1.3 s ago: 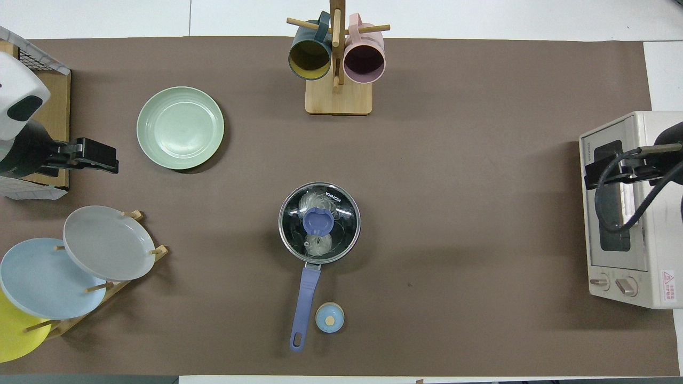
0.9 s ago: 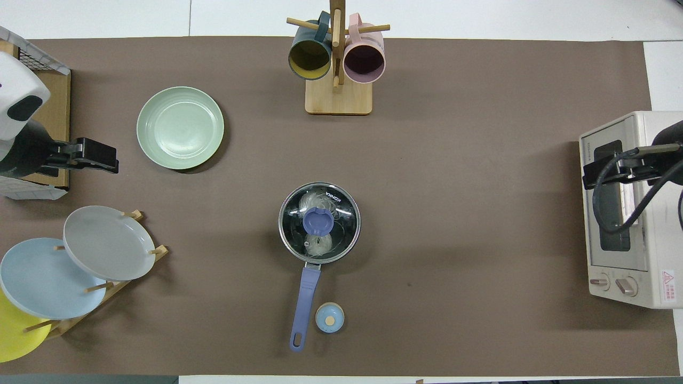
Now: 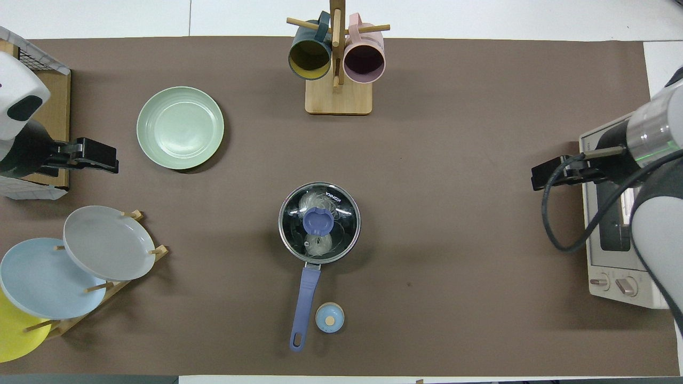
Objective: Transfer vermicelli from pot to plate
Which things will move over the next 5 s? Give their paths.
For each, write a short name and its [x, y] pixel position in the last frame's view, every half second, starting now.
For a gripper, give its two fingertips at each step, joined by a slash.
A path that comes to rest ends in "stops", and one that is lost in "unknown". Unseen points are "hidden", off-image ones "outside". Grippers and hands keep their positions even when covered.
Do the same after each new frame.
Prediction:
glass pot lid with blue knob: [319, 222] [319, 222] [319, 222] hidden hidden hidden hidden hidden [424, 166] [464, 168] [471, 174]
robot's left gripper: [111, 165]/[54, 169] [111, 165]/[54, 169] [111, 165]/[54, 169] [111, 165]/[54, 169] [111, 165]/[54, 169] [111, 165]/[54, 169] [111, 165]/[54, 169] [115, 163]/[58, 168] [266, 173]/[218, 180] [329, 203]/[290, 208] [337, 213]/[300, 217]
robot's right gripper: [590, 177]/[534, 183] [487, 182]/[432, 185] [362, 201]/[313, 199] [341, 215]/[297, 215] [341, 224]/[299, 225] [334, 226]/[305, 227] [335, 220]/[306, 221] [402, 174]/[371, 177] [471, 153]/[441, 160] [482, 167]/[454, 174] [494, 172]/[467, 179]

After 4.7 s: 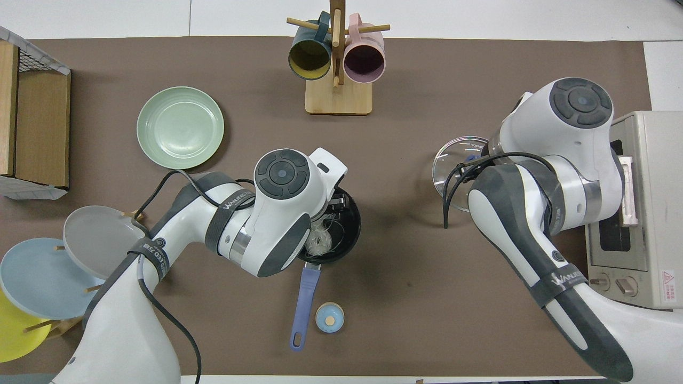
glass pot lid with blue knob: [470, 174] [473, 175] [481, 180] [483, 183] stops
white vermicelli bundle: [317, 223] [317, 223] [319, 223] [262, 196] [197, 160] [159, 128] [179, 133] stops
robot's left gripper: [333, 206]/[294, 211] [337, 214]/[301, 218] [324, 215]/[315, 216] [276, 185]/[266, 187] [156, 125]/[147, 128] [164, 118]/[157, 120] [176, 122]/[169, 123] [178, 118]/[151, 120] [116, 136]/[64, 141] [119, 177]/[65, 182] [111, 182]/[55, 187]
robot's right gripper: [491, 170]/[464, 177] [495, 173]/[469, 180] [502, 178]/[477, 184] [501, 182]/[476, 188] [512, 178]/[475, 187] [549, 169]/[504, 178] [625, 175]/[569, 182] [631, 179]/[575, 185] [631, 180]/[575, 186] [634, 178]/[578, 184] [635, 177]/[579, 182]

